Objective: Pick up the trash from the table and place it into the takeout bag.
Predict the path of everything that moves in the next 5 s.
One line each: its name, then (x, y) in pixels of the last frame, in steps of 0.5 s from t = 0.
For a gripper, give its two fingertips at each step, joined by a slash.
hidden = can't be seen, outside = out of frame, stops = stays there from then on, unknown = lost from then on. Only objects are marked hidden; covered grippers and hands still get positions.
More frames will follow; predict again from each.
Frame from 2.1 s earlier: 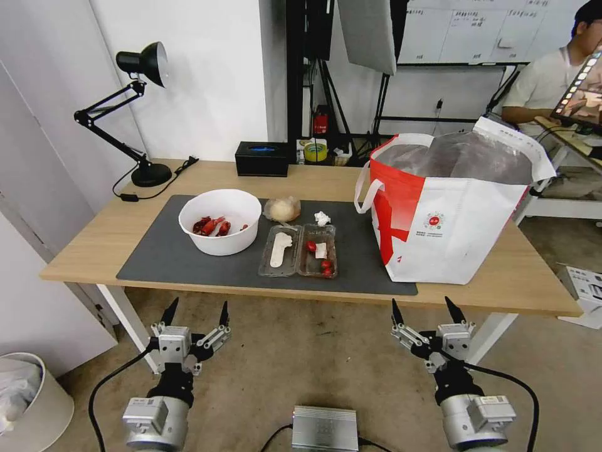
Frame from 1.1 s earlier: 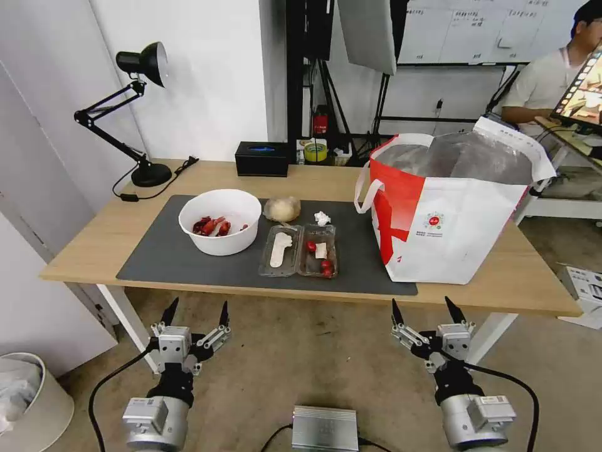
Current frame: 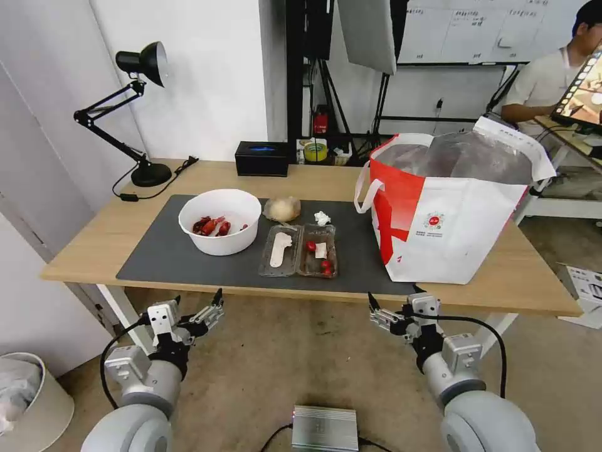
clear plastic clamshell food container: (298, 250) (298, 250) (298, 250) (298, 250) (298, 250) (298, 250) (298, 250) (300, 249) (303, 247) (314, 246) (317, 248)
robot's left gripper: (180, 299)/(223, 290) (212, 301)/(246, 286) (239, 300)/(266, 281) (264, 291)/(287, 270) (282, 283)/(304, 262) (284, 282)/(307, 260) (284, 281)/(307, 258) (282, 274)/(302, 249) (284, 265)/(305, 240) (292, 263)/(313, 239) (304, 258)/(327, 235)
robot's right gripper: (415, 288)/(370, 294) (399, 283)/(356, 292) (401, 284)/(357, 293) (404, 285)/(360, 294) (410, 287)/(366, 295) (411, 287)/(366, 295) (410, 288)/(366, 296) (407, 291)/(363, 299) (406, 293)/(363, 300) (406, 293)/(362, 301) (411, 294)/(366, 302)

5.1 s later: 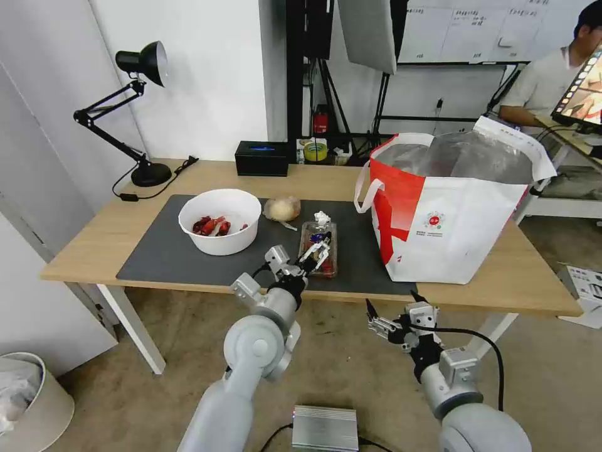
robot's left gripper: (307, 254)/(331, 232) (300, 244)/(328, 235) (310, 235)/(322, 241) (321, 253)/(321, 253) (321, 251)/(321, 251) (326, 253)/(326, 253) (330, 251)/(330, 251) (326, 250)/(326, 250) stops
robot's right gripper: (413, 294)/(368, 302) (414, 294)/(369, 302) (416, 293)/(371, 301) (419, 289)/(375, 296) (418, 288)/(374, 293) (408, 269)/(376, 258) (401, 256)/(377, 238) (383, 250)/(363, 230) (363, 247)/(342, 227) (351, 247)/(328, 228) (342, 246)/(319, 228)

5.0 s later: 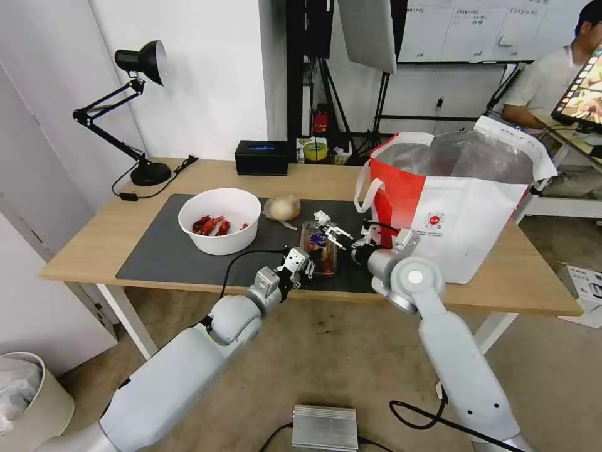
clear plastic clamshell food container: (318, 249) (318, 249) (317, 249) (314, 249) (312, 249) (310, 250) (308, 246) (316, 218) (349, 168) (395, 115) (446, 124)
robot's left gripper: (322, 250)/(322, 250) (321, 250)/(321, 250) (321, 251)/(321, 251) (320, 249)/(320, 249) (320, 249)/(321, 249) (312, 247)/(312, 247) (285, 247)/(285, 247) (257, 253)/(275, 262) (230, 262)/(266, 278) (214, 266)/(254, 280) (215, 264)/(255, 279)
robot's right gripper: (342, 246)/(319, 228) (335, 246)/(312, 228) (329, 245)/(305, 227) (324, 246)/(300, 229) (320, 246)/(309, 238) (317, 242)/(317, 242) (312, 239)/(312, 239) (323, 205)/(323, 205) (353, 131)/(353, 131) (400, 97)/(400, 97) (461, 112)/(461, 112)

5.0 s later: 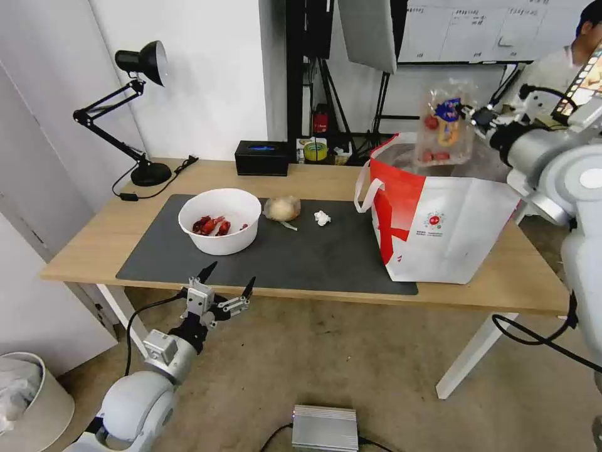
clear plastic clamshell food container: (446, 124) (449, 144) (439, 154) (433, 158) hidden hidden hidden hidden hidden hidden hidden
robot's right gripper: (461, 112)/(461, 112) (464, 133)/(464, 133) (452, 143)/(452, 143) (456, 148)/(445, 136) (447, 140)/(425, 115) (402, 155)/(374, 148) (394, 219)/(360, 230) (395, 252)/(359, 263) (392, 270)/(357, 280) (382, 269)/(347, 279) (357, 238)/(323, 241)

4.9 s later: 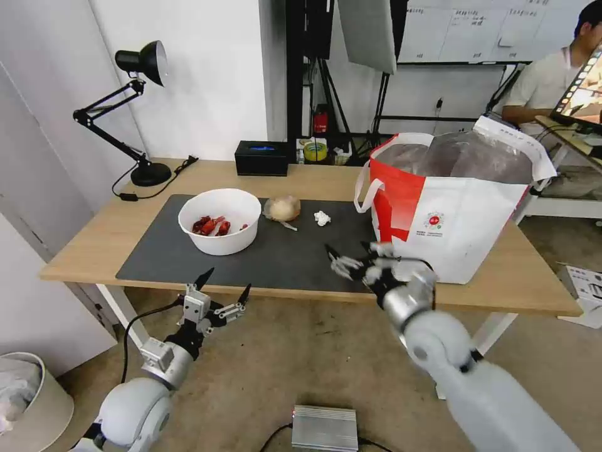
crumpled white tissue: (322, 218) (322, 218) (322, 218) (322, 218) hidden hidden hidden hidden (324, 218) (339, 189) (373, 150)
robot's right gripper: (361, 244)/(327, 249) (339, 232)/(305, 231) (341, 216)/(308, 213) (337, 217)/(305, 213) (340, 217)/(309, 213) (340, 217)/(309, 214) (333, 218)/(313, 216) (326, 220)/(323, 219) (323, 215)/(322, 215) (319, 221)/(318, 221) (378, 129)/(377, 129)

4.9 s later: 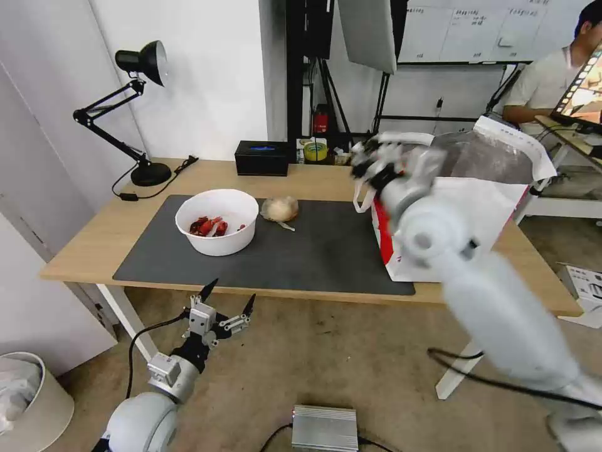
crumpled white tissue: (358, 153) (432, 138) (420, 169) hidden hidden hidden hidden hidden hidden hidden hidden
robot's right gripper: (349, 153)/(348, 153) (432, 140)/(431, 140) (442, 149)/(421, 146) (438, 140)/(397, 133) (384, 157)/(345, 163) (388, 229)/(348, 242) (390, 283)/(350, 295) (386, 291)/(347, 301) (356, 236)/(320, 245) (319, 199)/(287, 207) (306, 192)/(279, 201)

